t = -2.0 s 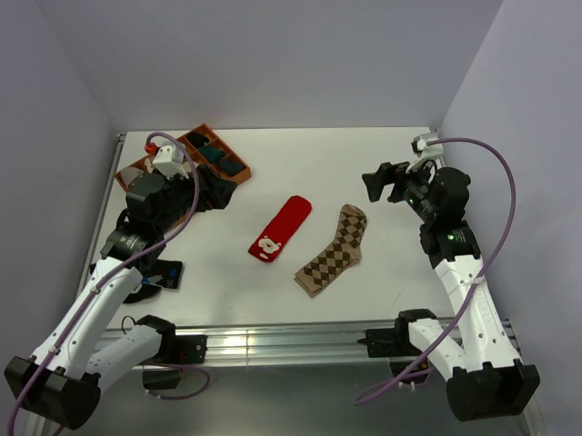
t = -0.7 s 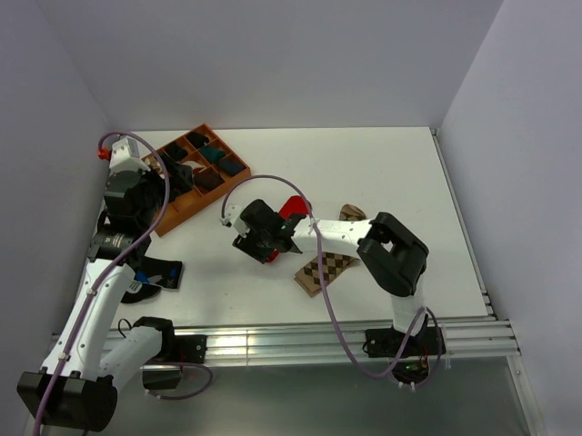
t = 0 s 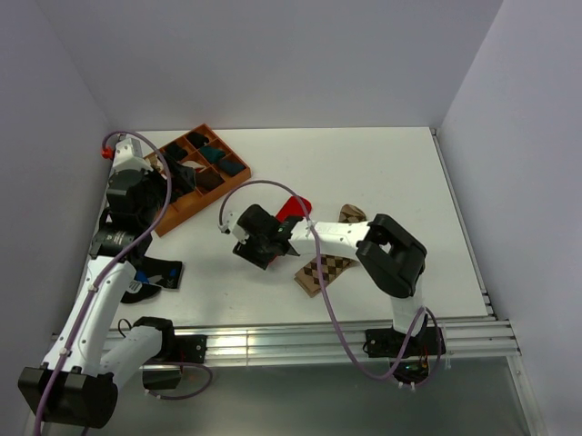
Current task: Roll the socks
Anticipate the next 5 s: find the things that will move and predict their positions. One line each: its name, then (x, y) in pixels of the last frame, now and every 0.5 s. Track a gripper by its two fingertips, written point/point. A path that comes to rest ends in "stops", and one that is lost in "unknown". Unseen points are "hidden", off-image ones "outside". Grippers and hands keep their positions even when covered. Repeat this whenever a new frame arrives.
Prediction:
red sock with white motif: (283, 230) (283, 230) (282, 234) (284, 242) (289, 245) (293, 243) (294, 242) (294, 242) (294, 241) (288, 242) (283, 246)
robot's left gripper: (164, 181)/(191, 169) (165, 182)/(192, 170) (181, 186)/(196, 178) (228, 229)/(241, 227) (250, 236)/(264, 240) (270, 259)/(282, 265) (274, 259)/(284, 264) (279, 256)/(282, 258) (279, 259)/(279, 259) (270, 259)/(270, 259) (266, 264)/(266, 264)
robot's right gripper: (256, 262)/(264, 246) (259, 263)/(265, 251) (267, 264)/(267, 263) (277, 269)/(277, 268) (282, 278)/(282, 278) (285, 269)/(286, 269) (286, 269)/(287, 269) (288, 268)/(289, 268) (288, 267)/(291, 267) (289, 252)/(295, 248) (296, 237)/(300, 229)

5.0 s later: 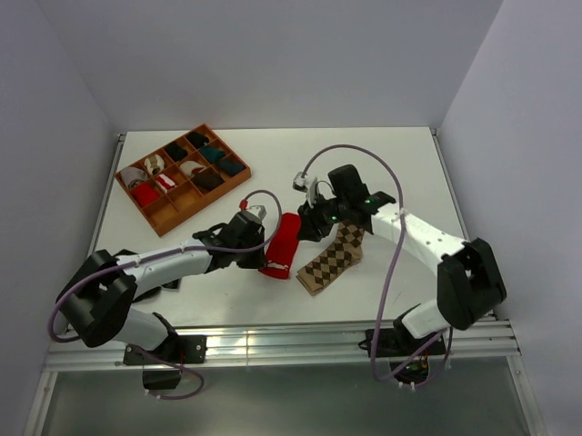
red sock with white motif: (283, 245) (283, 252) (285, 253) (287, 252) (287, 252) (285, 251) (280, 250) (277, 250) (280, 254) (285, 258) (287, 257)
robot's left gripper: (266, 263)/(266, 263) (268, 275)/(268, 275) (272, 277)/(272, 277) (274, 277)/(274, 277) (273, 277)/(273, 277) (273, 277)/(273, 277) (271, 276)/(271, 276) (247, 258)/(249, 256) (235, 248)/(239, 247) (255, 258)/(264, 260) (271, 267)/(278, 270)
robot's right gripper: (296, 237)/(300, 230) (279, 265)/(280, 255) (285, 283)/(285, 273) (285, 292)/(283, 280) (282, 293)/(281, 285) (282, 287)/(280, 272) (282, 281)/(281, 277) (270, 276)/(269, 273) (280, 283)/(280, 281) (285, 284)/(285, 283) (286, 282)/(286, 281)

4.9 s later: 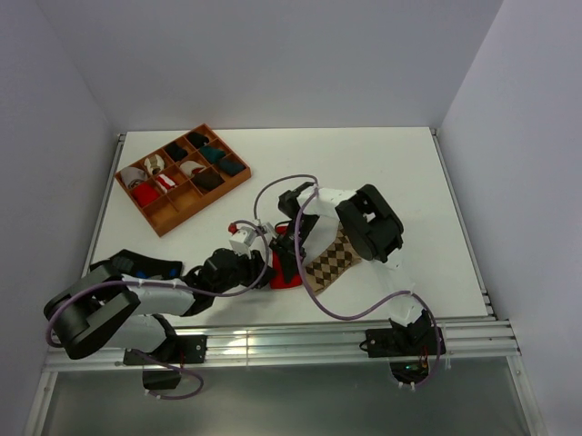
brown argyle sock: (339, 250) (341, 249) (342, 249) (346, 247) (349, 245) (354, 244) (364, 241) stops
robot's left gripper: (269, 268)/(276, 271) (278, 269)/(284, 273) (281, 272)/(288, 275) (292, 273)/(292, 273) (294, 270)/(294, 270) (296, 269)/(296, 269) (286, 268)/(286, 268) (293, 274)/(293, 274) (293, 277)/(293, 277) (293, 278)/(293, 278) (288, 281)/(290, 280)
robot's right gripper: (286, 282)/(286, 281) (288, 281)/(289, 280) (291, 280)/(292, 280) (293, 278)/(296, 277) (299, 267)/(302, 263) (320, 268)/(325, 264) (337, 267)/(343, 261) (321, 257)/(324, 244) (304, 285)/(303, 269) (302, 291)/(300, 278) (303, 284)/(303, 281)

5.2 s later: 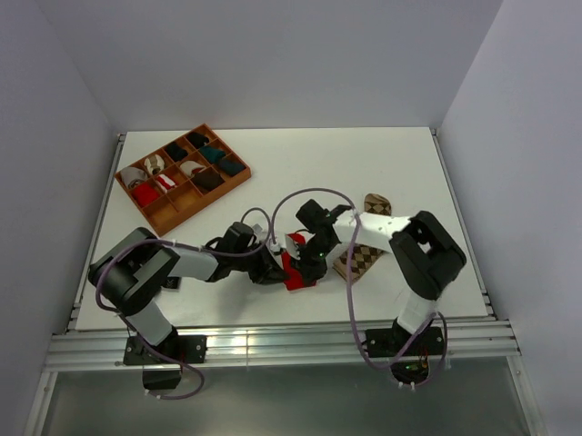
red sock with white motif: (297, 263) (306, 270) (308, 271) (309, 272) (310, 271) (311, 270) (312, 268) (310, 263) (304, 261) stops
robot's left gripper: (287, 278)/(288, 277) (280, 276)/(282, 275) (290, 269)/(299, 270) (299, 276)/(309, 282) (306, 282)/(309, 284) (312, 280)/(312, 280) (313, 277)/(313, 277) (308, 274)/(308, 274) (301, 273)/(301, 273) stops
robot's right gripper: (305, 284)/(305, 282) (311, 290)/(311, 289) (313, 292)/(314, 291) (314, 292)/(314, 291) (314, 291)/(315, 291) (316, 284)/(320, 278) (320, 268)/(326, 258) (328, 252)/(335, 241) (327, 278)/(329, 259) (313, 288)/(310, 266) (309, 291)/(306, 271)

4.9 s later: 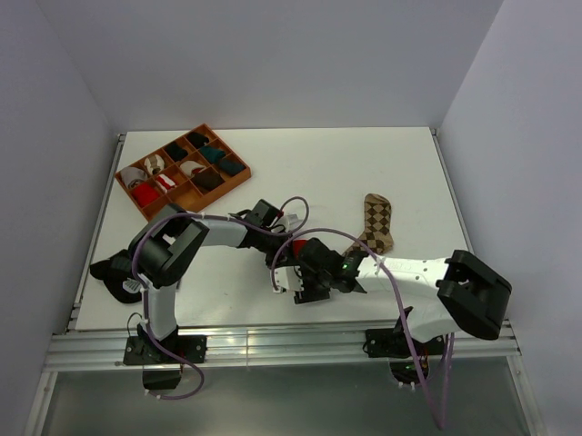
robot's left gripper: (299, 277)/(299, 277) (297, 282)/(297, 282) (295, 281)/(295, 281) (292, 279)/(292, 279) (278, 283)/(280, 281) (280, 274)/(293, 275) (292, 273)/(304, 278) (296, 273)/(305, 278) (307, 277)/(307, 277) stops
robot's right gripper: (309, 292)/(306, 271) (307, 286)/(306, 279) (308, 285)/(307, 280) (306, 283)/(306, 279) (309, 282)/(310, 280) (311, 283)/(312, 281) (311, 283)/(312, 281) (311, 283)/(312, 281) (314, 285)/(316, 279) (318, 269)/(322, 258) (329, 260)/(333, 245)

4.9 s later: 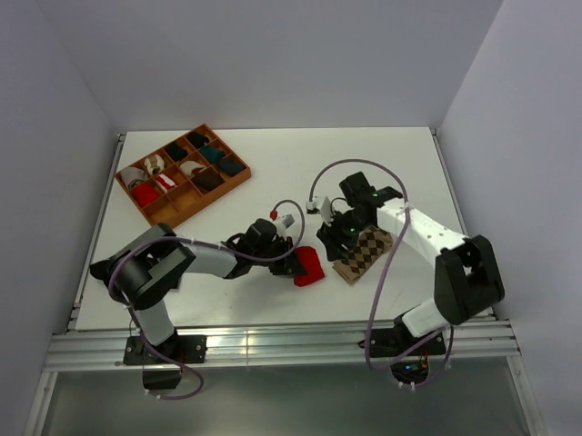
red sock with white motif: (307, 266) (306, 270) (306, 273) (304, 275) (300, 279) (299, 278) (299, 278) (300, 279) (301, 280) (304, 278) (306, 276)
robot's left gripper: (305, 273)/(305, 273) (303, 277)/(303, 277) (303, 282)/(303, 282) (303, 283)/(303, 283) (295, 285)/(298, 283) (278, 282)/(282, 279) (277, 277)/(287, 277) (288, 274)/(298, 279) (297, 281)/(298, 282) (301, 279)/(301, 279) (302, 278)/(302, 278)
robot's right gripper: (329, 259)/(333, 246) (326, 290)/(325, 272) (317, 289)/(315, 270) (314, 289)/(312, 278) (309, 287)/(309, 282) (307, 284)/(306, 281) (307, 285)/(306, 283) (307, 287)/(307, 285) (307, 287)/(307, 285) (312, 281)/(314, 271) (328, 260)/(330, 246)

